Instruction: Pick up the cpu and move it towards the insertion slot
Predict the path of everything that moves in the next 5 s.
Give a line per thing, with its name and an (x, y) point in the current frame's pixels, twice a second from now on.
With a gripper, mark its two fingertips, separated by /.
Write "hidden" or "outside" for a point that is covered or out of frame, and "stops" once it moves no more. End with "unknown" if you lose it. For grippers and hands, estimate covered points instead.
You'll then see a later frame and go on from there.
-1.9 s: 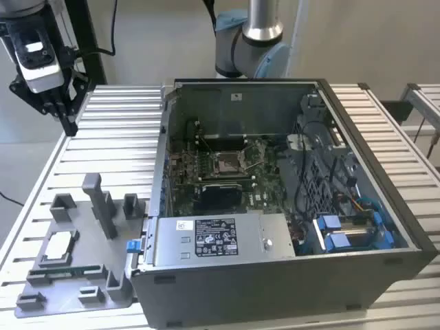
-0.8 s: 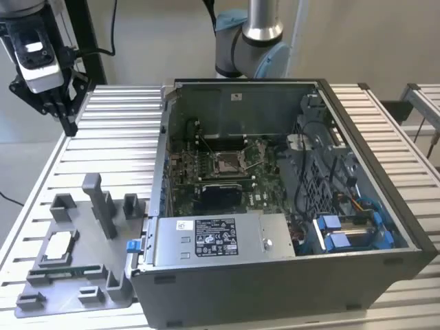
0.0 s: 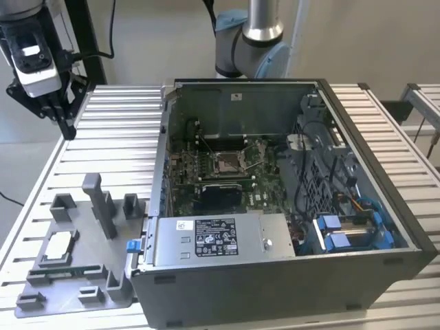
black two-finger gripper: (68, 138)/(72, 138) (64, 142)/(68, 142) (58, 147)/(62, 146) (53, 152)/(57, 151) (47, 156)/(52, 155) (42, 161)/(46, 160) (38, 165)/(42, 164) (34, 168)/(38, 168) (31, 172)/(36, 171) (29, 175)/(33, 175) (27, 178)/(31, 177)

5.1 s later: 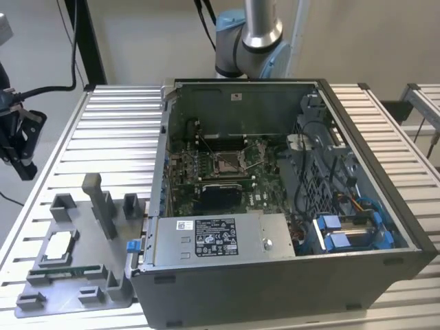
black two-finger gripper: (26, 179)/(30, 178) (25, 180)/(29, 179) (25, 180)/(29, 179) (25, 180)/(29, 179) (20, 180)/(32, 179) (4, 178)/(43, 177) (4, 178)/(43, 177) (5, 179)/(44, 178) (6, 182)/(45, 181) (8, 185)/(47, 184) (10, 189)/(49, 187)

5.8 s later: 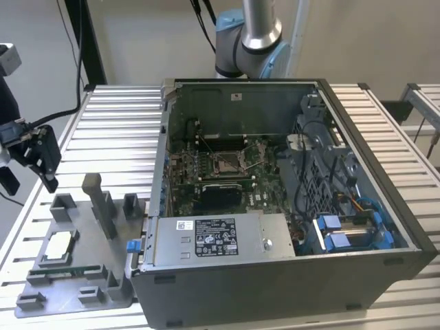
black two-finger gripper: (14, 194)/(52, 192) (16, 197)/(53, 195) (18, 201)/(55, 199) (20, 204)/(57, 202) (21, 207)/(58, 205) (23, 210)/(59, 208) (25, 214)/(61, 212) (26, 217)/(62, 215) (28, 221)/(63, 219) (30, 224)/(64, 222) (32, 228)/(66, 226)

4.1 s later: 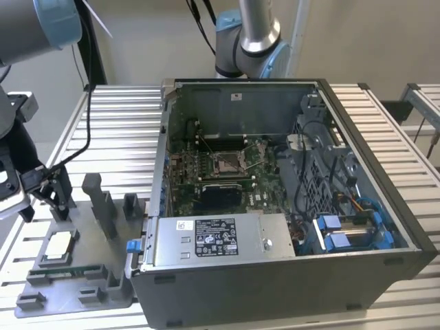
black two-finger gripper: (29, 221)/(63, 219) (31, 225)/(65, 223) (33, 229)/(66, 226) (34, 232)/(67, 230) (35, 235)/(68, 232) (36, 235)/(69, 232) (37, 236)/(70, 234) (38, 238)/(70, 236) (39, 239)/(71, 237) (39, 241)/(71, 239) (39, 244)/(71, 242)

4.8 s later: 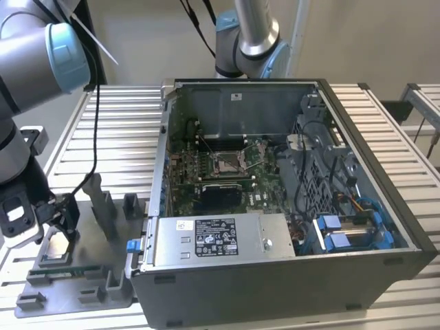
black two-finger gripper: (39, 243)/(71, 241) (40, 245)/(71, 243) (40, 247)/(71, 245) (41, 249)/(71, 247) (41, 250)/(71, 248) (41, 250)/(71, 248) stops

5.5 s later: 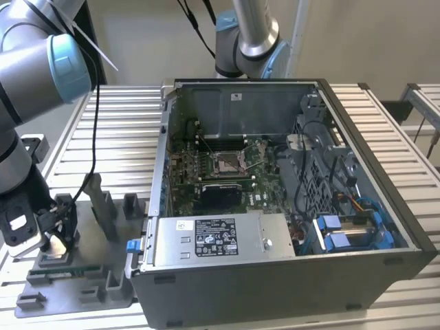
silver CPU chip: (57, 244) (57, 244) (57, 244) (57, 244) (55, 242) (54, 240) (51, 237) (48, 234) (45, 230) (42, 226) (40, 224)
black two-finger gripper: (45, 250)/(68, 248) (45, 250)/(68, 248) (45, 250)/(68, 248) (45, 250)/(68, 248) (43, 247)/(67, 246) (42, 245)/(65, 244) (40, 242)/(63, 241) (36, 239)/(60, 237) (34, 235)/(58, 234) (31, 231)/(55, 229) (29, 228)/(54, 227)

